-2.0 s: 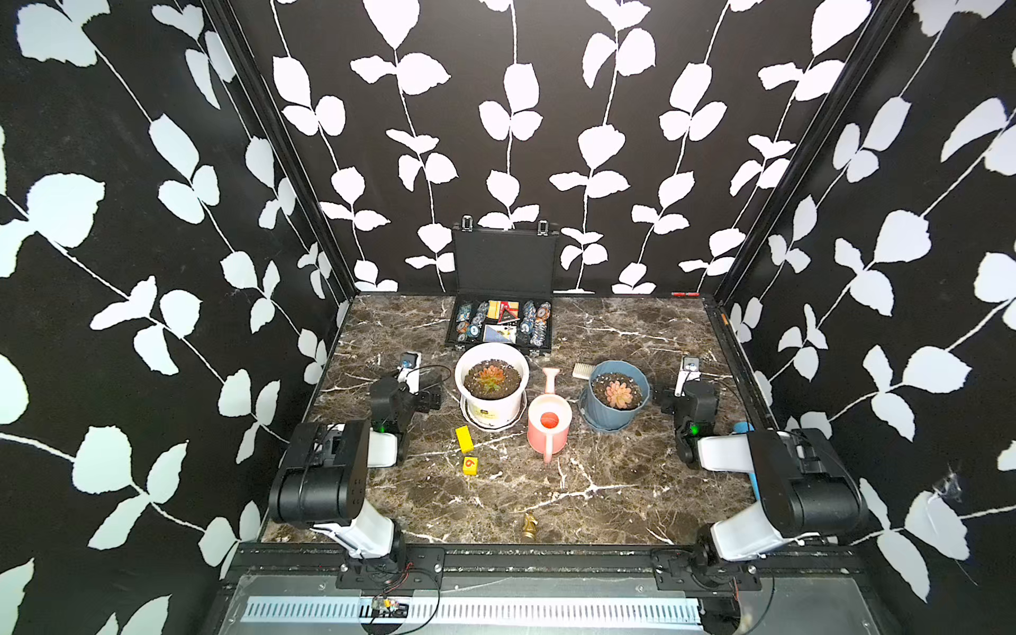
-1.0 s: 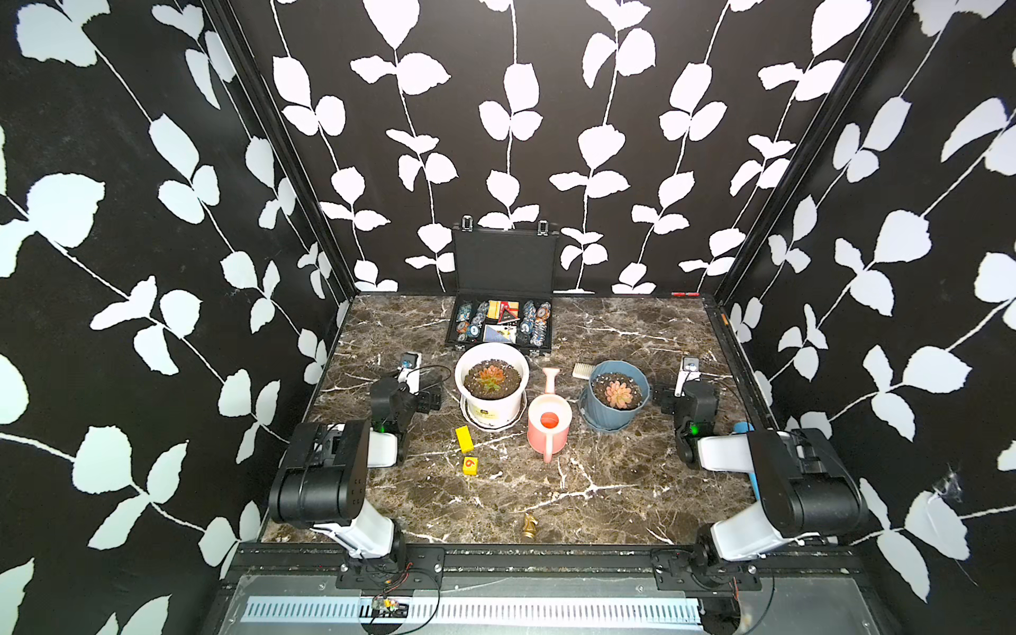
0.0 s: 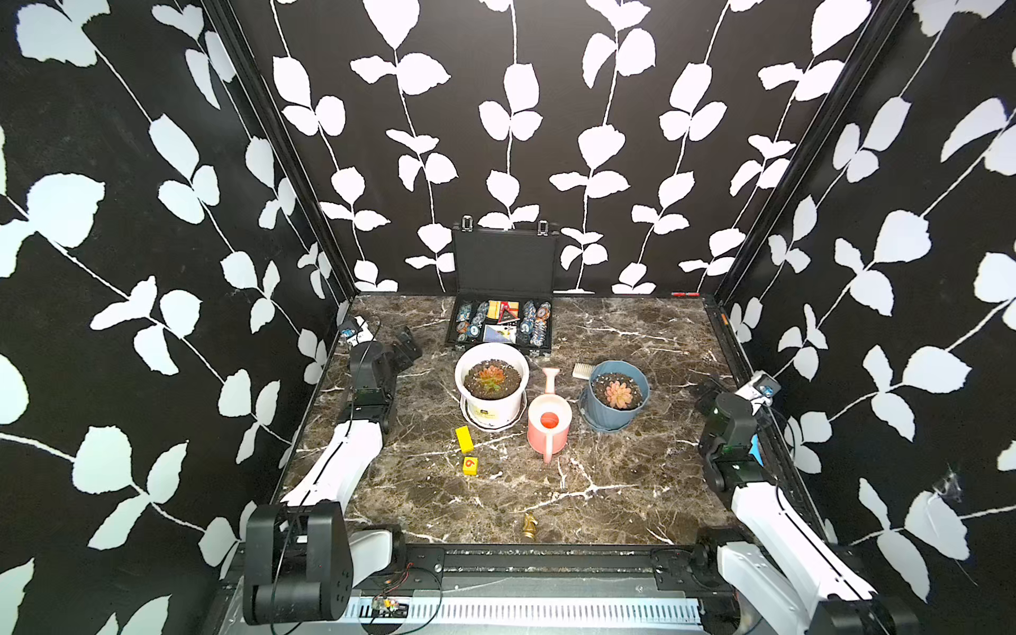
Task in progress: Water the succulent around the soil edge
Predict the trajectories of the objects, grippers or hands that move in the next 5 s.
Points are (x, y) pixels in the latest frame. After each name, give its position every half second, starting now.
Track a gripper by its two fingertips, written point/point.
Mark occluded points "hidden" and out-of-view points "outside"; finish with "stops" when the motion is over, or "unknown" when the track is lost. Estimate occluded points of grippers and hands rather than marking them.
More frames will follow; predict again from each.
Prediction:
robot's left gripper: (372, 349)/(406, 329) (448, 328)/(489, 327) (533, 419)/(566, 442) (553, 441)/(576, 454) (550, 435)/(567, 441) (546, 438)/(568, 445) (540, 432)/(567, 446) (531, 432)/(553, 447) (534, 436)/(552, 448) (538, 437)/(547, 443) (536, 436)/(543, 439)
robot's right gripper: (715, 372)/(752, 401) (672, 347)/(710, 368) (618, 380)/(653, 383) (624, 377)/(658, 379) stops

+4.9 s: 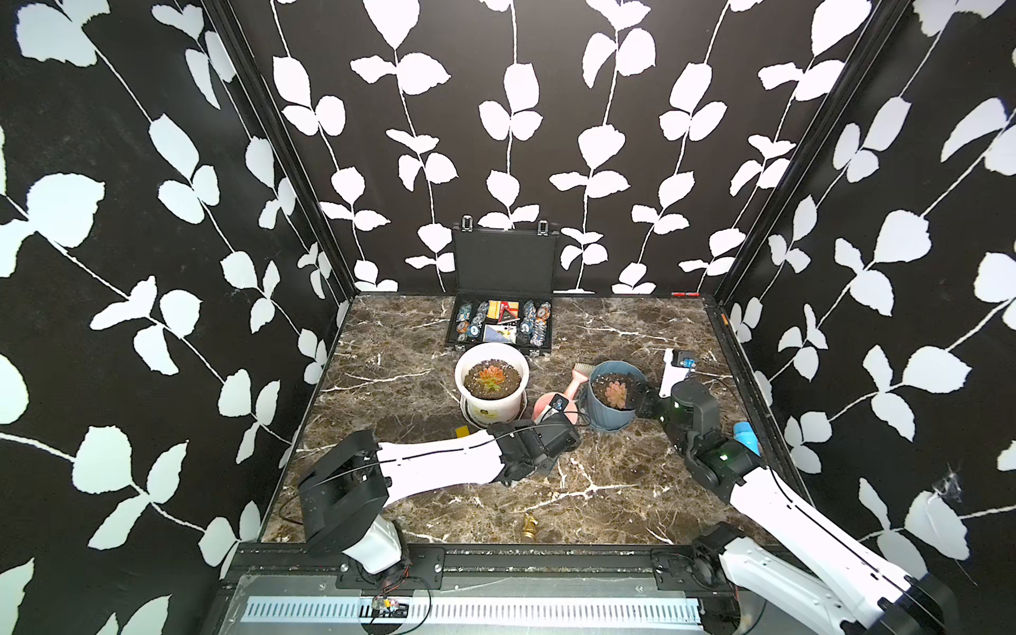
pink watering can: (554, 411) (554, 395) (529, 404) (504, 412) (484, 418) (487, 408) (498, 387) (490, 387) (473, 408) (470, 429) (472, 440)
robot's left gripper: (537, 438)/(543, 442) (537, 422)/(544, 426) (500, 416)/(507, 421) (464, 426)/(472, 430) (467, 429)/(474, 432) (470, 417)/(478, 418) (481, 396)/(488, 395) (467, 398)/(474, 395) (454, 420)/(461, 417) (450, 444)/(456, 442) (451, 458)/(458, 455)

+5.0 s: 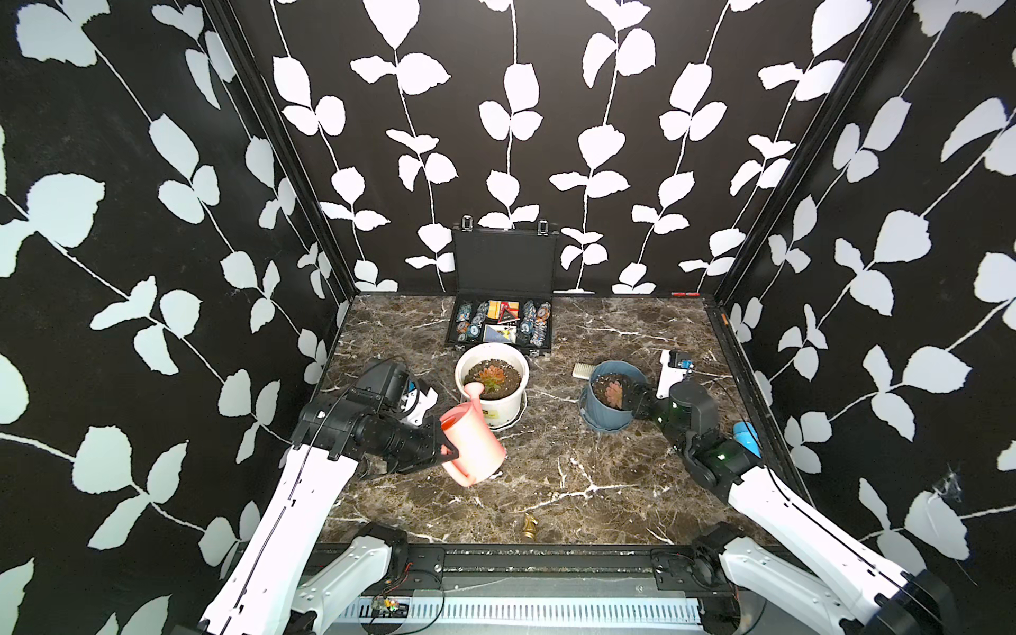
pink watering can: (472, 440) (495, 433) (505, 411) (527, 424) (550, 437) (558, 427) stops
robot's left gripper: (451, 458)/(457, 455) (476, 449)/(482, 447) (487, 425)/(494, 423) (506, 426)/(514, 425) (531, 453)/(538, 456) (549, 452)/(556, 453) (552, 453)/(563, 455) (552, 447)/(583, 454) (523, 405)/(571, 425) (464, 383)/(505, 415) (425, 387)/(472, 412)
robot's right gripper: (623, 377)/(656, 380) (623, 377)/(656, 380) (623, 377)/(656, 380) (623, 376)/(656, 380) (628, 374)/(662, 378) (628, 375)/(662, 379) (628, 375)/(661, 379) (629, 377)/(663, 383) (628, 408)/(653, 414) (576, 441)/(607, 436) (551, 453)/(581, 447)

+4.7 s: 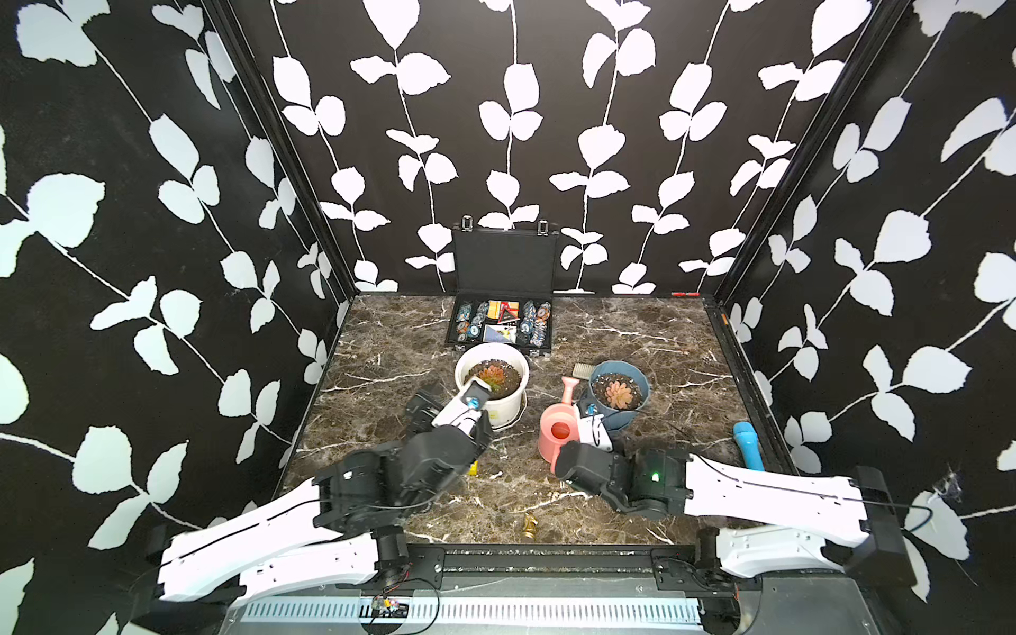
pink watering can: (562, 427) (562, 427) (562, 427) (562, 427) (554, 424) (602, 405) (637, 428) (637, 429) (629, 422) (621, 414) (620, 405)
robot's right gripper: (562, 448)/(593, 442) (548, 456)/(574, 452) (544, 457)/(566, 456) (546, 458)/(561, 457) (553, 454)/(561, 453) (598, 433)/(607, 432) (658, 449)/(667, 447) (651, 470)/(660, 468) (644, 447)/(653, 447) (632, 426)/(640, 427) (635, 411)/(642, 413)

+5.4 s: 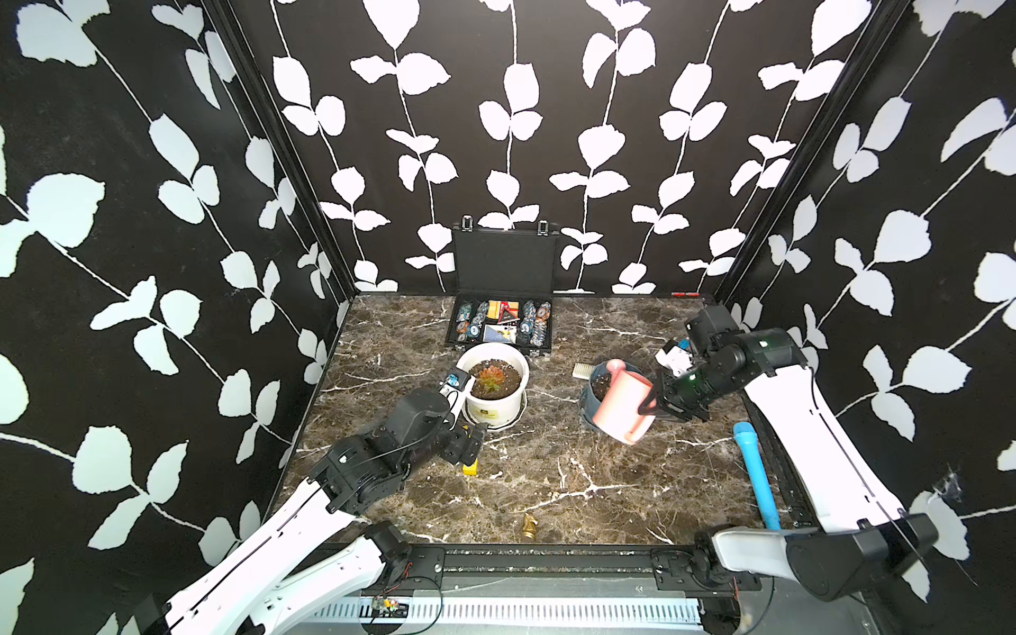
pink watering can: (625, 405) (640, 418) (646, 435) (646, 448) (639, 451) (628, 445) (620, 426) (619, 414) (595, 397) (573, 399) (565, 417)
robot's left gripper: (444, 403)/(486, 426) (445, 404)/(486, 426) (446, 404)/(487, 427) (447, 405)/(487, 428) (447, 405)/(487, 428) (447, 405)/(487, 428) (446, 405)/(487, 428) (444, 403)/(485, 426) (412, 394)/(460, 408) (388, 391)/(439, 397) (393, 391)/(442, 397)
robot's right gripper: (639, 412)/(647, 415) (652, 427)/(659, 431) (662, 454)/(669, 459) (665, 466)/(672, 470) (656, 469)/(663, 472) (642, 462)/(650, 464) (632, 440)/(640, 442) (634, 429)/(642, 430) (618, 403)/(627, 401) (583, 431)/(591, 426) (572, 448)/(580, 445)

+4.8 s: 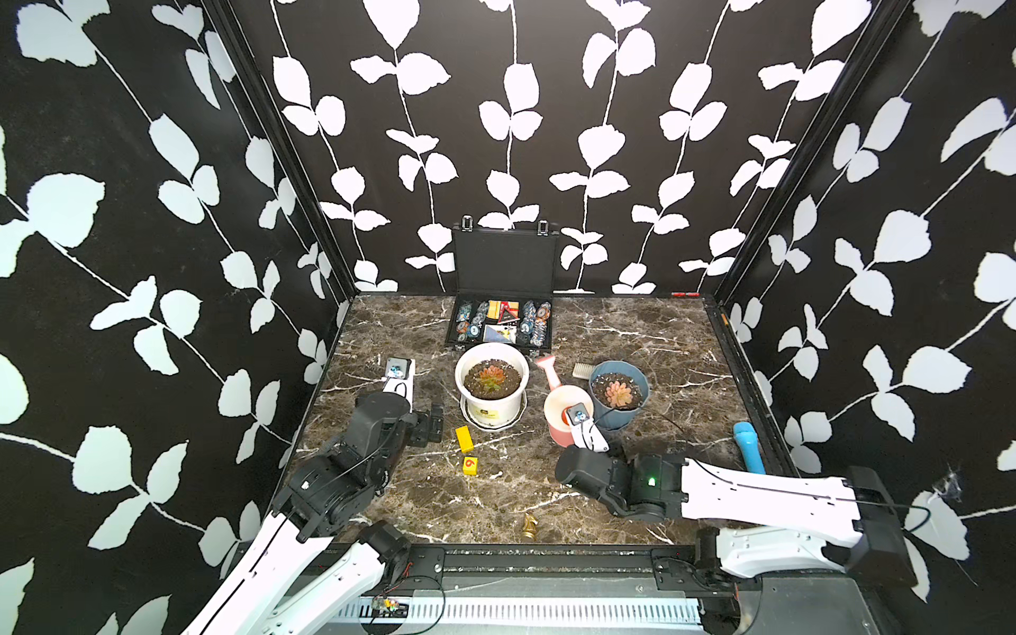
pink watering can: (567, 411) (562, 425) (559, 431) stops
robot's left gripper: (390, 391)/(440, 398) (396, 391)/(446, 398) (399, 391)/(448, 399) (406, 391)/(454, 401) (393, 390)/(443, 399) (368, 381)/(422, 385) (343, 339)/(391, 324) (341, 374)/(383, 358) (329, 401)/(369, 383) (354, 394)/(394, 382) (392, 379)/(431, 380)
robot's right gripper: (576, 443)/(584, 440) (567, 457)/(575, 455) (557, 465)/(567, 462) (549, 468)/(580, 460) (574, 435)/(615, 424) (650, 382)/(702, 386) (702, 362)/(744, 386) (707, 392)/(750, 413) (679, 397)/(723, 404) (662, 394)/(703, 397) (651, 380)/(691, 380)

